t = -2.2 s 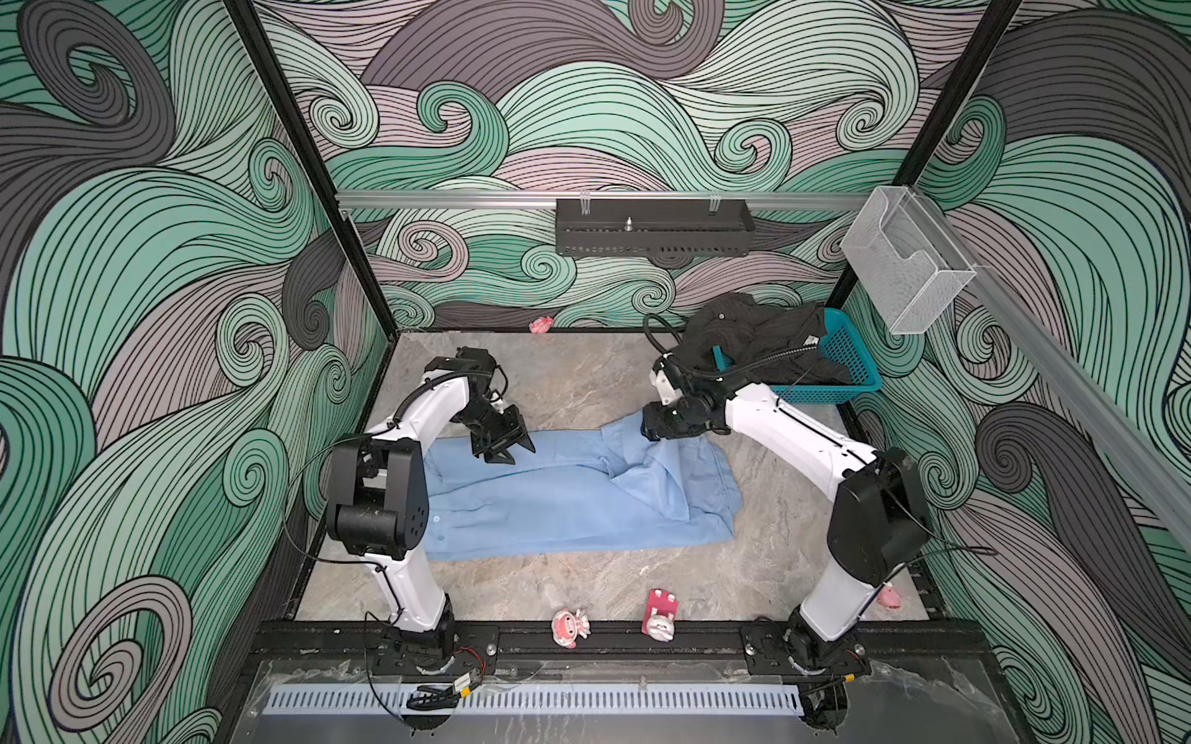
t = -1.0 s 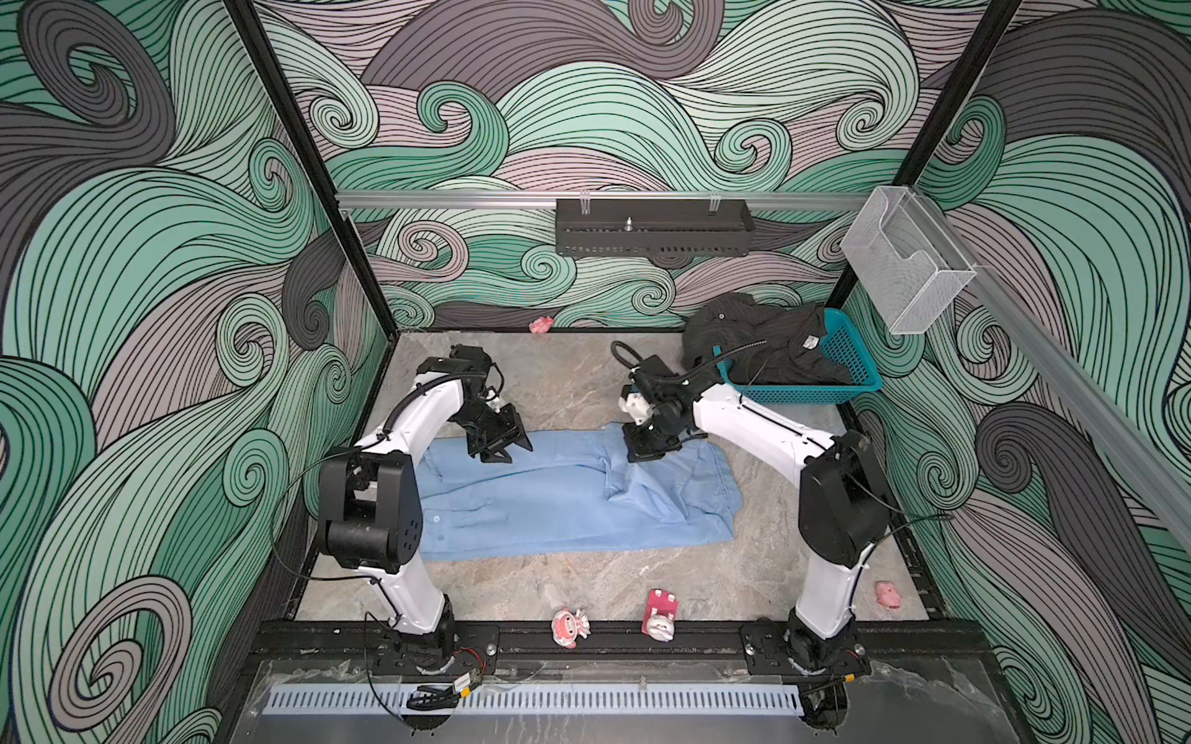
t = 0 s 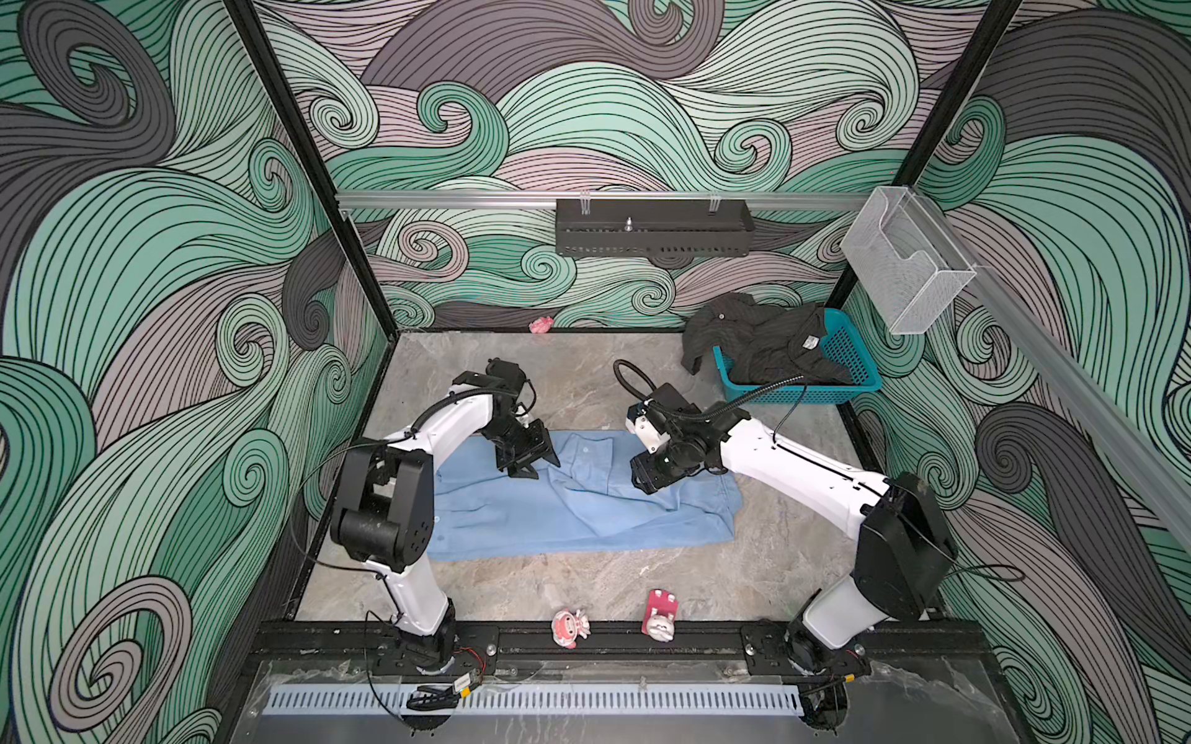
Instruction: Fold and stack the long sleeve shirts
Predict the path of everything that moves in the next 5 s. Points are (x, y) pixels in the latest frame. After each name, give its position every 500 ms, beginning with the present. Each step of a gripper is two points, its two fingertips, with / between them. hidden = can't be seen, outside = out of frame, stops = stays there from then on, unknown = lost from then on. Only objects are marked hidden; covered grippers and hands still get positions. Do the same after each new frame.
left gripper: (538, 478)/(560, 465) (550, 455)/(573, 448) (562, 458)/(571, 456) (523, 487)/(532, 484) (544, 417)/(551, 412) (561, 368)/(566, 363) (557, 415)/(563, 409) (537, 468)/(543, 462) (529, 475)/(536, 465) (521, 475)/(533, 460) (508, 459)/(527, 448)
right gripper: (635, 484)/(646, 493) (650, 482)/(661, 491) (653, 480)/(664, 489) (655, 482)/(666, 491) (661, 461)/(671, 473) (668, 444)/(678, 460) (662, 452)/(678, 471) (593, 497)/(621, 516) (558, 502)/(588, 521) (594, 462)/(612, 478) (632, 449)/(646, 460)

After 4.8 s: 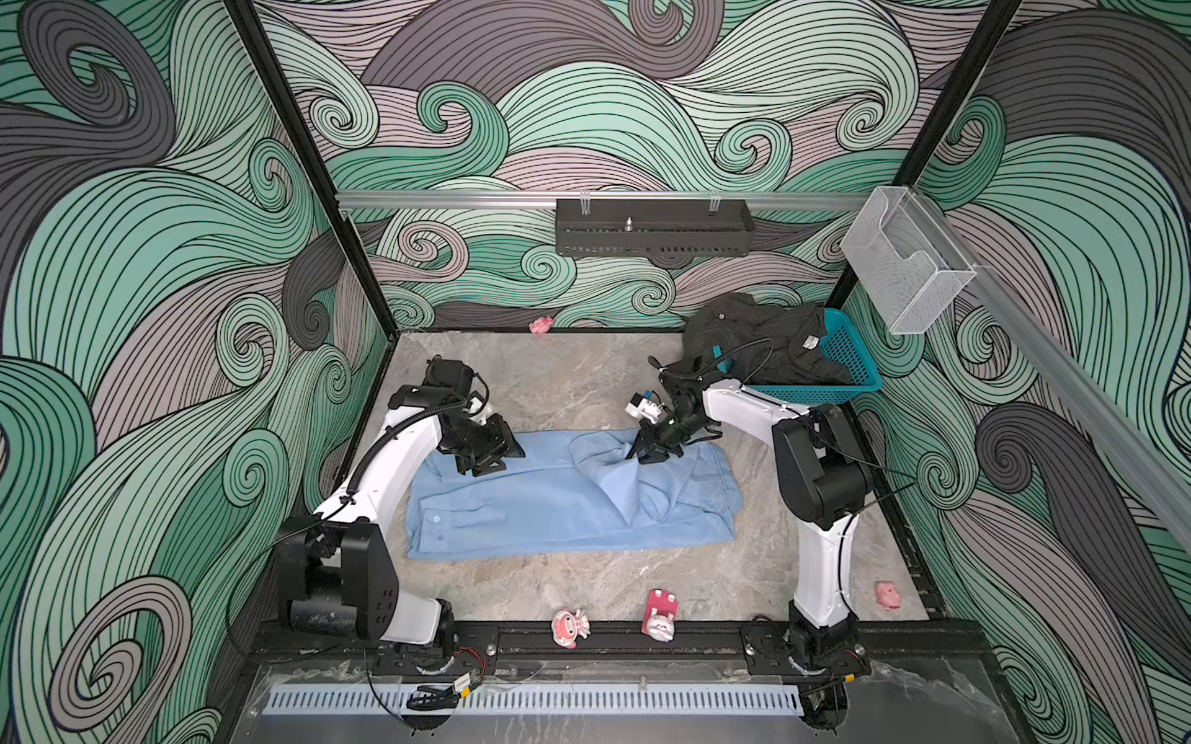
left gripper: (506, 467)/(525, 456) (512, 448)/(530, 437) (502, 445)/(515, 437) (506, 446)/(517, 441) (555, 474)/(568, 459) (597, 480)/(607, 471) (584, 464)/(593, 453) (562, 480)/(571, 471) (561, 505)/(569, 498) (576, 476)/(583, 471) (537, 434)/(543, 428)
right gripper: (627, 458)/(640, 463) (638, 437)/(655, 456) (594, 498)/(620, 508) (584, 471)/(608, 480) (627, 445)/(644, 454) (629, 443)/(636, 448) (633, 437)/(631, 452) (636, 432)/(641, 448) (640, 441)/(655, 453) (653, 460)/(664, 468) (670, 450)/(681, 457)

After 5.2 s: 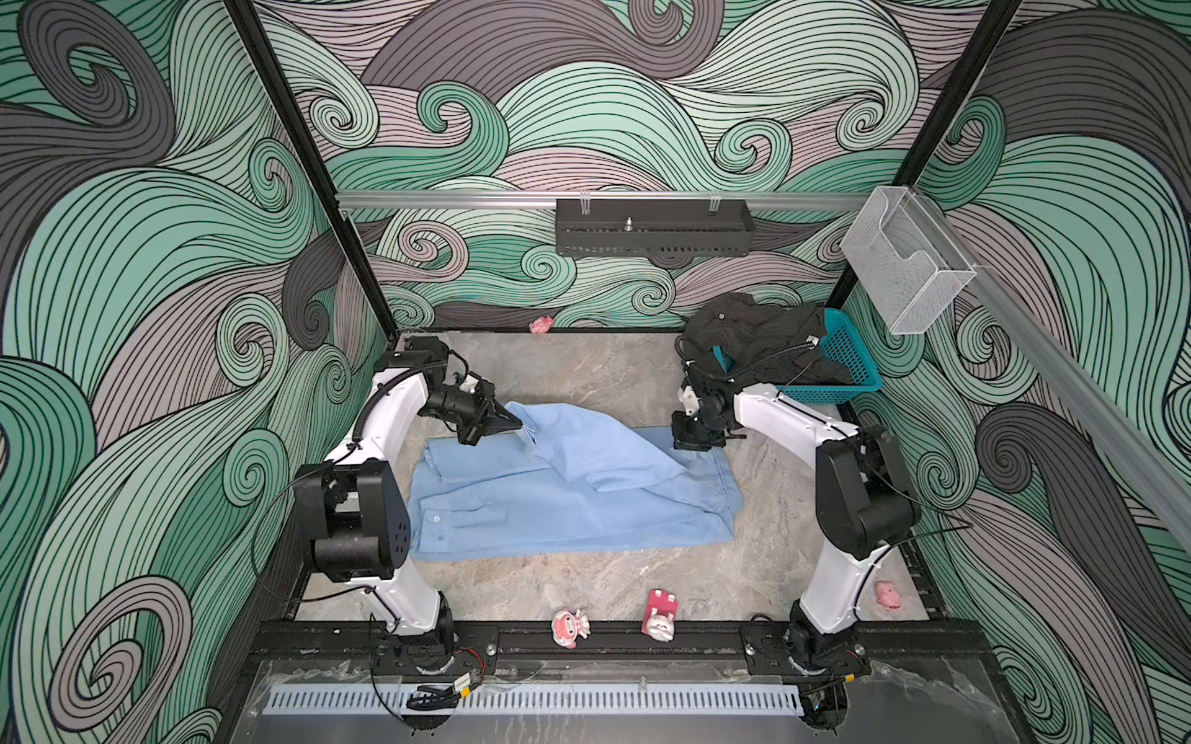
left gripper: (517, 428)/(523, 422) (527, 424)/(530, 417) (489, 433)/(495, 430) (469, 446)/(474, 441) (471, 417)/(480, 405) (458, 422)/(473, 407) (452, 427)/(469, 411) (449, 430)/(465, 415) (454, 417)/(463, 411) (452, 450)/(460, 445) (430, 465)/(439, 458)

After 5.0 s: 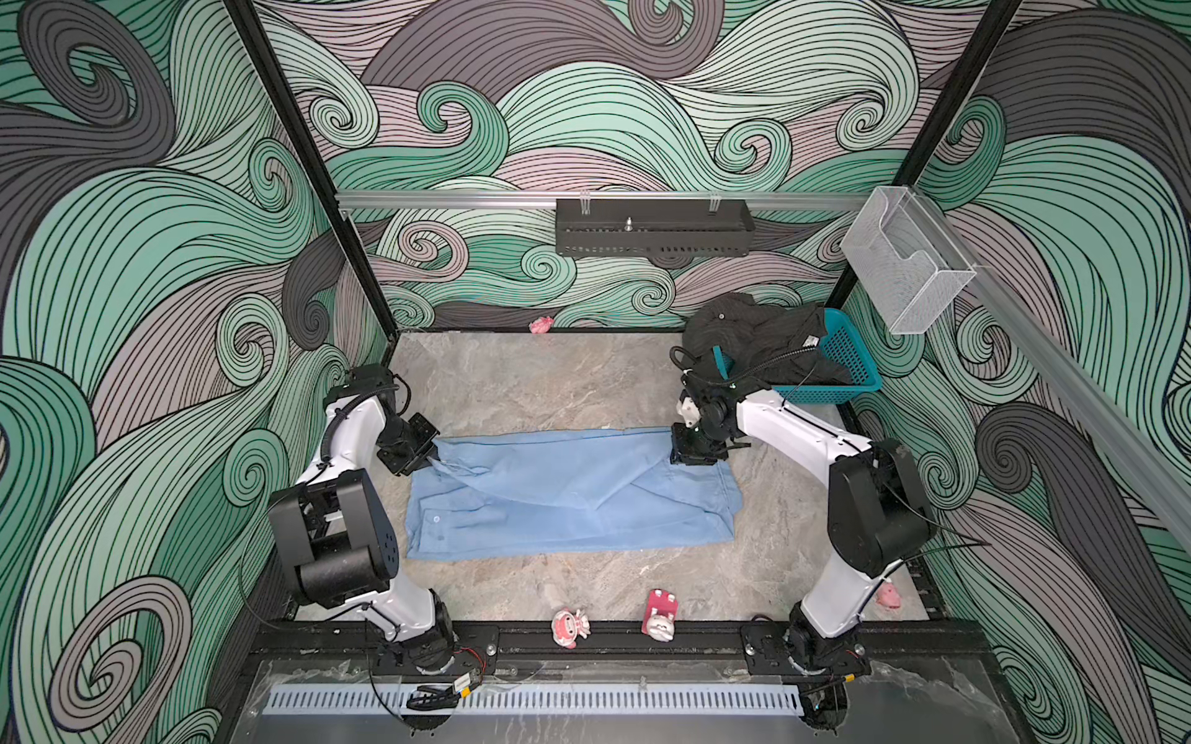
light blue long sleeve shirt: (571, 491) (569, 490) (565, 490) (556, 491) (555, 491) (559, 475) (584, 448) stops
left gripper: (430, 465)/(439, 458) (463, 478)/(476, 469) (493, 496)/(511, 483) (503, 504)/(527, 487) (481, 488)/(510, 475) (497, 514)/(523, 502) (553, 508)/(573, 493) (527, 533)/(553, 514) (511, 556)/(537, 536) (528, 572)/(542, 560) (522, 570)/(551, 551)
right gripper: (672, 459)/(685, 465) (672, 460)/(685, 467) (664, 447)/(677, 454) (630, 393)/(643, 399) (625, 427)/(639, 433) (616, 432)/(630, 439) (610, 389)/(623, 396) (639, 460)/(659, 469) (659, 519)/(683, 528) (644, 526)/(669, 536) (641, 534)/(667, 544)

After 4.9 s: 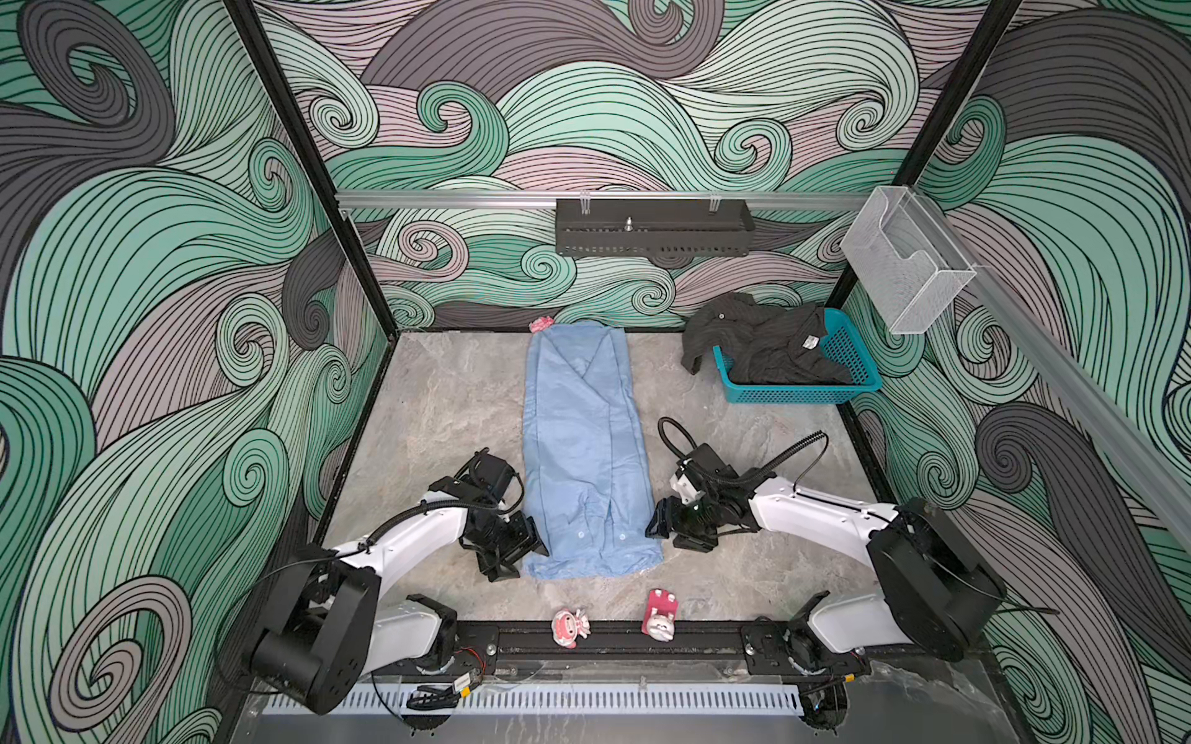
light blue long sleeve shirt: (586, 452) (585, 450) (583, 431) (583, 399) (583, 389) (583, 387) (583, 387) (583, 387) (587, 398) (597, 427) (608, 455)
left gripper: (519, 575)/(549, 554) (534, 551)/(554, 538) (546, 500)/(554, 494) (547, 424)/(555, 419) (542, 390)/(550, 383) (541, 385)/(548, 368) (546, 392)/(553, 367) (553, 416)/(562, 400) (555, 441)/(563, 430) (541, 442)/(553, 425) (527, 442)/(542, 420)
right gripper: (646, 534)/(674, 543) (629, 535)/(645, 543) (619, 504)/(626, 510) (609, 431)/(616, 437) (604, 387)/(612, 393) (610, 372)/(618, 385) (620, 364)/(630, 381) (610, 377)/(625, 388) (597, 415)/(610, 421) (606, 434)/(620, 440) (614, 454)/(629, 459)

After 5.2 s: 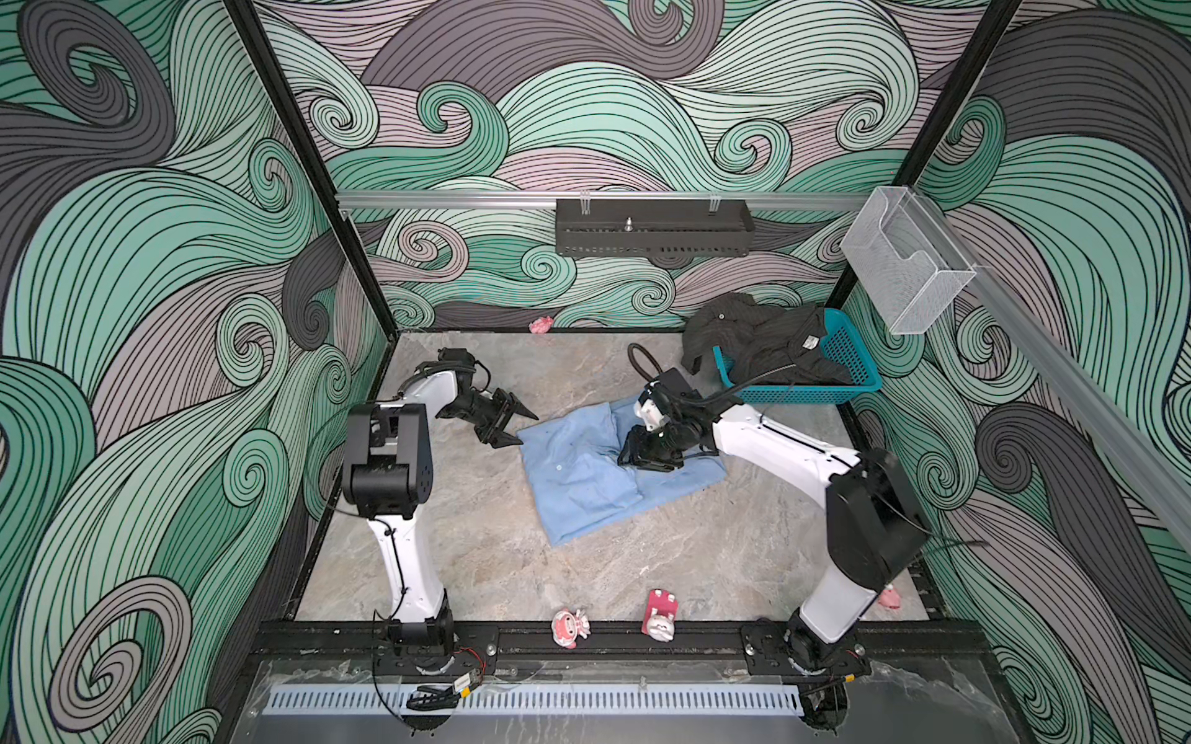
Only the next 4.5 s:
left gripper: (521, 443)/(538, 418) (532, 485)/(552, 461) (541, 506)/(562, 484) (545, 497)/(565, 475) (549, 494)/(569, 471) (554, 491)/(573, 467) (552, 491)/(571, 466) (539, 495)/(558, 470) (526, 500)/(545, 476) (523, 502)/(543, 478)
right gripper: (618, 461)/(633, 467) (616, 463)/(631, 468) (617, 469)/(632, 475) (621, 466)/(634, 475) (610, 479)/(624, 487) (600, 491)/(613, 499) (592, 496)/(605, 503) (604, 484)/(617, 489) (614, 472)/(627, 476) (599, 445)/(612, 450)

